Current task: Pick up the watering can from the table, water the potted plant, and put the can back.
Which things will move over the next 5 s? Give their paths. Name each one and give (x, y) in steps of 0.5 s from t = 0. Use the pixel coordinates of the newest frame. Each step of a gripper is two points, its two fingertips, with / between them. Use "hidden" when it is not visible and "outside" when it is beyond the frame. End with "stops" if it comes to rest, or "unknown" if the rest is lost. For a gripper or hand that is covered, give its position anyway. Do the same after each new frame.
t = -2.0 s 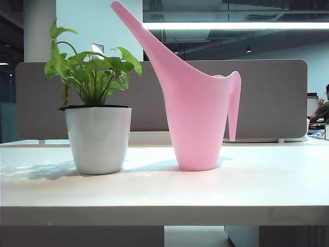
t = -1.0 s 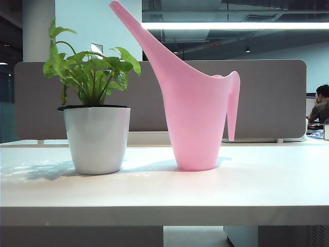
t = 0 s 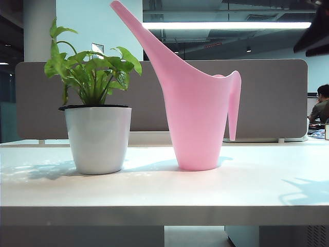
pink watering can: (192, 101) (192, 101) (192, 101) (192, 101) (192, 101) (191, 100) (198, 46) (204, 21) (209, 27) (214, 32) (188, 68)
robot's right gripper: (295, 47)/(307, 50) (292, 42)/(303, 43) (266, 71)/(283, 69) (243, 97)/(263, 93) (225, 105)/(241, 102) (225, 102)/(232, 101) (243, 30)/(251, 28) outside outside outside (227, 63)/(236, 61)

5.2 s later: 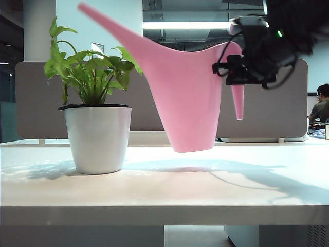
pink watering can: (179, 81) (185, 102) stops
robot's right gripper: (228, 80)/(237, 80) (234, 100)/(243, 100) (224, 105)/(255, 104) (251, 90)/(269, 89) (289, 84)/(289, 84) outside outside outside stops

